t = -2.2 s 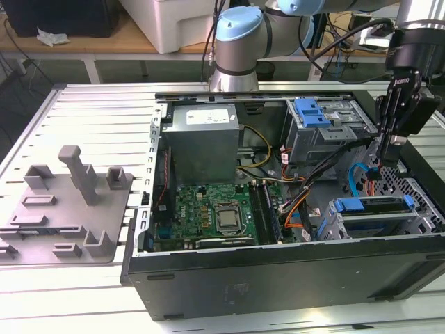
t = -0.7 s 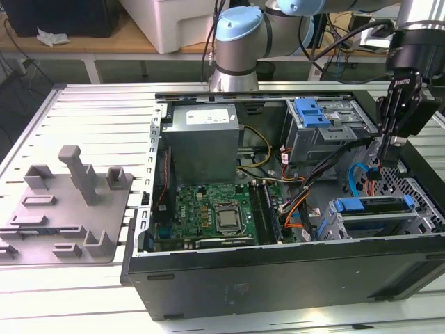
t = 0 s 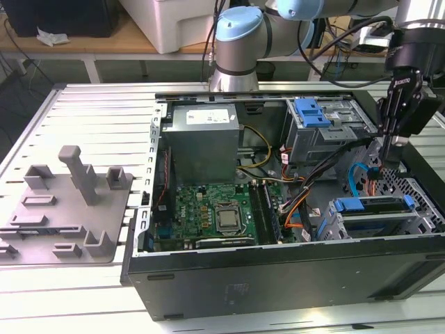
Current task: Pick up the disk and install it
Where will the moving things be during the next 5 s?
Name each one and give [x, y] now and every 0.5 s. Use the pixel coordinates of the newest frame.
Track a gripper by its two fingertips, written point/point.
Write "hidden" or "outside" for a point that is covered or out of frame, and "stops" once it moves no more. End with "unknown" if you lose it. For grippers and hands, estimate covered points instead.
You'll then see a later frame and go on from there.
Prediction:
black SATA power connector: [387, 165] [384, 165] [381, 165] [379, 165] [377, 167] [376, 169] [377, 171] [377, 174] [379, 176] [380, 178] [382, 181]
gripper: [389, 161]/[391, 162] [385, 161]/[387, 162] [384, 161]/[387, 162] [382, 161]/[384, 162] [378, 164]/[380, 165] [378, 166]/[380, 168] [377, 168]/[379, 170] [379, 170]/[381, 171] [381, 173]/[383, 174] [383, 176]/[385, 177] [383, 177]/[385, 179]

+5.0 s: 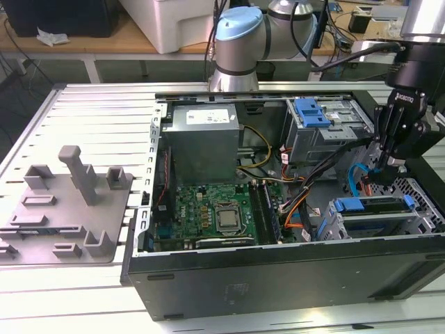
black SATA power connector: [382, 181] [383, 182] [384, 183] [387, 186] [388, 190] stops
gripper: [383, 177]/[385, 179] [385, 177]/[387, 180] [386, 178]/[388, 180] [389, 181]/[391, 183] [390, 186]/[392, 188] stops

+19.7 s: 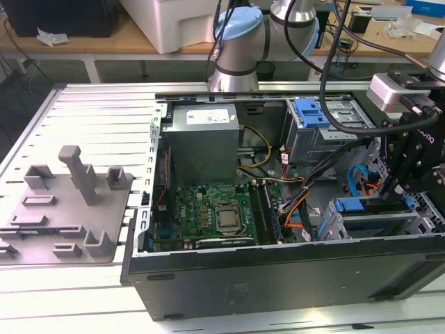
gripper: [387, 195]/[389, 199] [387, 195]/[389, 199] [387, 196]/[389, 199] [387, 196]/[389, 199] [386, 195]/[389, 200] [384, 192]/[392, 203] [389, 185]/[397, 196] [393, 179]/[401, 190] stops

